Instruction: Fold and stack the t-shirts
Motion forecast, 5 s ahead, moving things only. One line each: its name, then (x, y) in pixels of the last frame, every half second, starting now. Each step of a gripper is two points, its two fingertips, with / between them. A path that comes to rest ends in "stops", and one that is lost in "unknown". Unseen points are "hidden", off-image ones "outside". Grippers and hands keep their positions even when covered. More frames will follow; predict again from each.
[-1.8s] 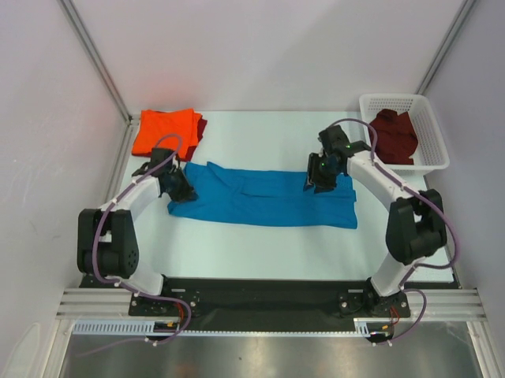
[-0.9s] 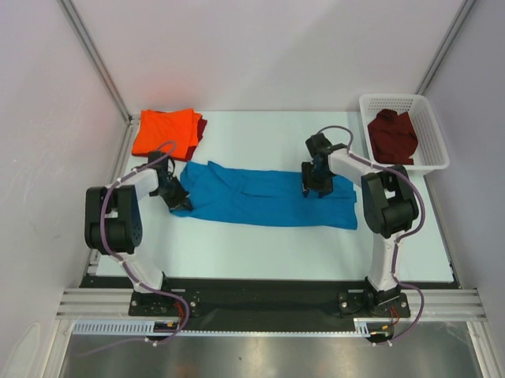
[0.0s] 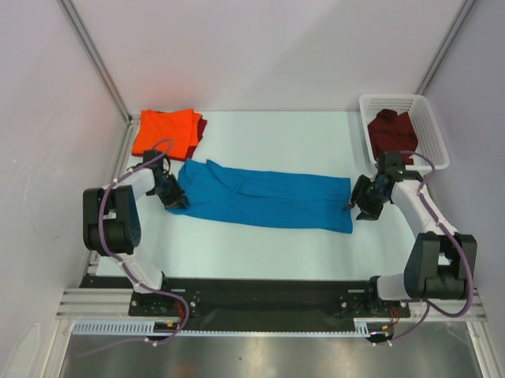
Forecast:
blue t-shirt: (260, 198) (260, 198) (260, 198) (261, 204) stops
robot's left gripper: (184, 207)/(188, 204) (172, 194)/(181, 188) (200, 203)/(209, 197) (200, 207)/(210, 201) (191, 193)/(203, 186) (197, 181)/(202, 178) (197, 190)/(202, 187) (198, 197)/(202, 194) stops
robot's right gripper: (344, 209)/(356, 217) (321, 185)/(337, 188) (322, 188)/(338, 189) (327, 203)/(344, 205) (311, 176)/(330, 177) (241, 172)/(249, 171) (232, 185)/(238, 184) (236, 190)/(242, 188) (239, 192)/(242, 192) (242, 190)/(242, 190) (244, 186)/(249, 186)

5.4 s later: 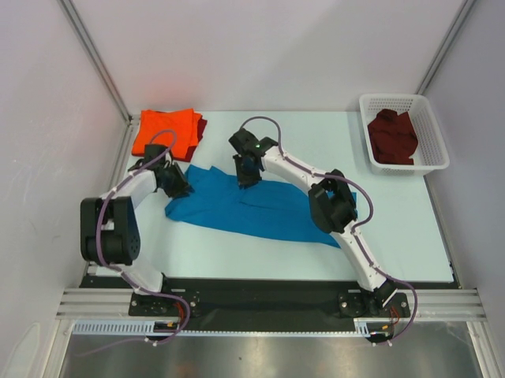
blue t-shirt: (262, 208) (262, 208) (262, 208) (262, 208) (266, 207) (273, 205) (278, 199) (263, 201) stops
robot's left gripper: (189, 194)/(193, 191) (183, 215)/(189, 209) (191, 220)/(199, 213) (202, 195)/(211, 189) (210, 198)/(218, 194) (225, 187)/(232, 184) (256, 159)/(264, 156) (251, 149)/(258, 145) (230, 135)/(238, 132) (237, 170)/(244, 168) (248, 154)/(253, 152)
robot's right gripper: (241, 188)/(244, 188) (237, 192)/(247, 191) (262, 177)/(278, 174) (299, 191)/(316, 186) (297, 203)/(314, 199) (301, 209)/(318, 208) (285, 219)/(303, 219) (252, 231)/(270, 235) (283, 204)/(298, 203) (270, 190)/(279, 188) (264, 210)/(275, 206)

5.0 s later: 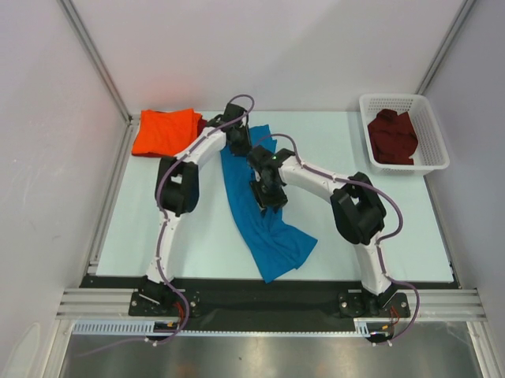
blue t-shirt: (262, 202) (267, 203) (267, 203) (267, 203) (265, 208) (265, 208) (265, 208) (265, 208) (264, 198) (264, 192) (264, 191)
robot's left gripper: (248, 156)/(253, 154) (263, 160)/(269, 159) (256, 152)/(265, 148) (220, 190)/(230, 188) (209, 219)/(219, 217) (219, 212)/(229, 210) (237, 176)/(247, 174) (245, 177)/(249, 177) (249, 166)/(255, 165) (240, 155)/(250, 154) (214, 186)/(227, 186)
robot's right gripper: (264, 215)/(275, 211) (278, 227)/(291, 223) (291, 248)/(304, 244) (295, 249)/(300, 247) (275, 274)/(279, 272) (268, 223)/(281, 222) (267, 183)/(280, 182) (272, 177)/(281, 176) (271, 167)/(282, 167) (273, 160)/(288, 160) (291, 169)/(311, 169)

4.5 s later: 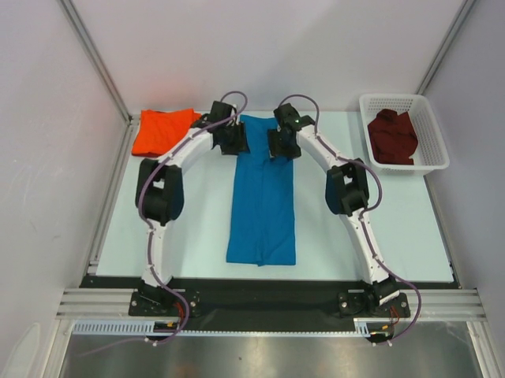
robot's left gripper: (239, 154)/(249, 152) (214, 193)/(227, 192) (219, 242)/(230, 238) (218, 255)/(228, 250) (219, 258)/(229, 252) (223, 250)/(231, 245) (226, 248)/(233, 245) (228, 248)/(231, 247) (230, 248)/(230, 248) (224, 249)/(224, 249) (227, 255)/(227, 255)
robot's right gripper: (273, 160)/(288, 159) (292, 175)/(312, 175) (293, 254)/(311, 258) (293, 259)/(304, 263) (293, 257)/(304, 262) (289, 251)/(297, 256) (288, 247)/(296, 251) (289, 247)/(295, 250) (292, 250)/(293, 251) (295, 256)/(295, 256) (300, 267)/(300, 267)

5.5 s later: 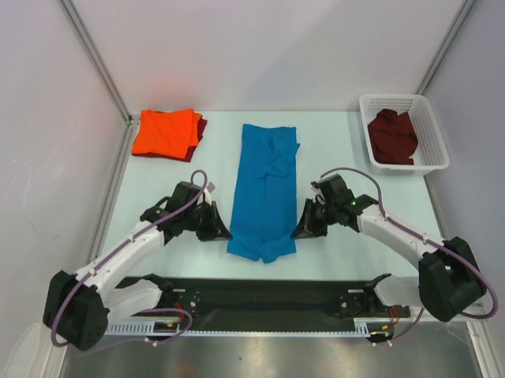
blue t-shirt: (266, 193) (267, 177) (267, 172) (267, 172) (267, 171) (267, 171) (267, 171) (267, 171) (267, 170) (265, 166) (265, 163)
robot's left gripper: (231, 237)/(231, 237) (243, 193)/(243, 193) (245, 179)/(245, 179) (245, 176)/(245, 176) (245, 175)/(245, 175) (233, 174)/(241, 171) (239, 194)/(243, 193) (233, 209)/(237, 209) (226, 207)/(230, 206) (224, 212)/(228, 211) (229, 201)/(234, 200)
robot's right gripper: (293, 236)/(293, 236) (291, 194)/(291, 194) (289, 181)/(289, 181) (292, 179)/(292, 179) (293, 179)/(293, 179) (292, 167)/(302, 171) (270, 191)/(278, 191) (269, 199)/(276, 199) (267, 192)/(274, 193) (269, 182)/(276, 182) (275, 151)/(284, 153)

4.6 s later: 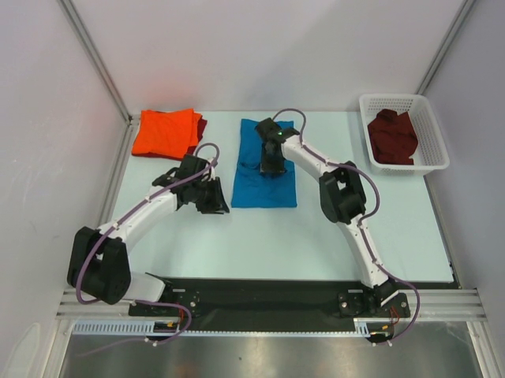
robot's left gripper: (224, 211)/(228, 211) (235, 193)/(239, 192) (259, 166)/(260, 165) (258, 160)/(258, 160) (252, 161)/(252, 161) (245, 151)/(248, 150) (227, 179)/(236, 176) (227, 208)/(236, 203) (228, 208)/(237, 202) (229, 206)/(237, 200) (230, 203)/(236, 197)
robot's right gripper: (267, 175)/(274, 176) (276, 152)/(285, 153) (278, 168)/(278, 168) (278, 164)/(278, 164) (284, 160)/(284, 160) (290, 159)/(290, 159) (293, 178)/(304, 184) (294, 200)/(303, 207) (291, 198)/(300, 205) stops

